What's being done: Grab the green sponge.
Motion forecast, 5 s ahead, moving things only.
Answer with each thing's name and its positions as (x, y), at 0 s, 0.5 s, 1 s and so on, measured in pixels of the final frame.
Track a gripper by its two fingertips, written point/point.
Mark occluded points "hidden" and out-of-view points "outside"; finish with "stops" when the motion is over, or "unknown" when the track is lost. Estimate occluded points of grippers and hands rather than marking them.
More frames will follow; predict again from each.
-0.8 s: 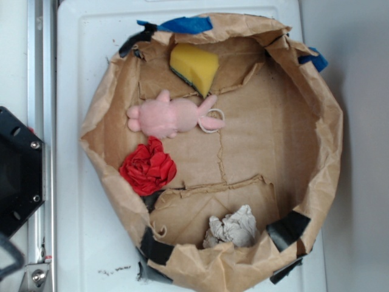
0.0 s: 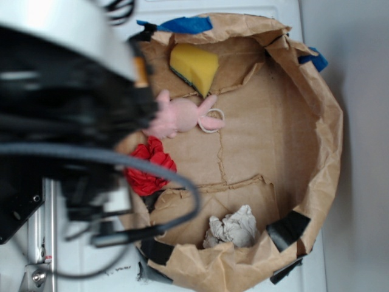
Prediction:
robot's right gripper: (107, 111)/(112, 205) (253, 95)/(231, 167) (260, 76)/(230, 142) (260, 75)/(233, 140) (260, 93)/(211, 136) (252, 91)/(201, 127) (245, 77)/(194, 113) (234, 64)/(182, 99) (236, 81)/(183, 113) (248, 86)/(197, 117) (250, 67)/(201, 101)

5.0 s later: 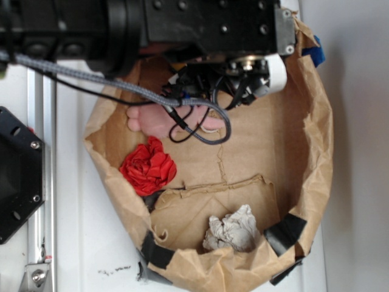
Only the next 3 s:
yellow and green sponge: (194, 68) (194, 68) hidden hidden hidden hidden (184, 73)
pink plush bunny: (172, 116) (172, 116) (172, 116) (173, 118) (173, 119) (173, 123) (174, 127)
robot's right gripper: (250, 67)/(201, 101) (236, 60)/(187, 92) (234, 66)/(189, 95) (232, 73)/(189, 102) (231, 77)/(194, 102) (226, 83)/(197, 103) (221, 88)/(196, 112)

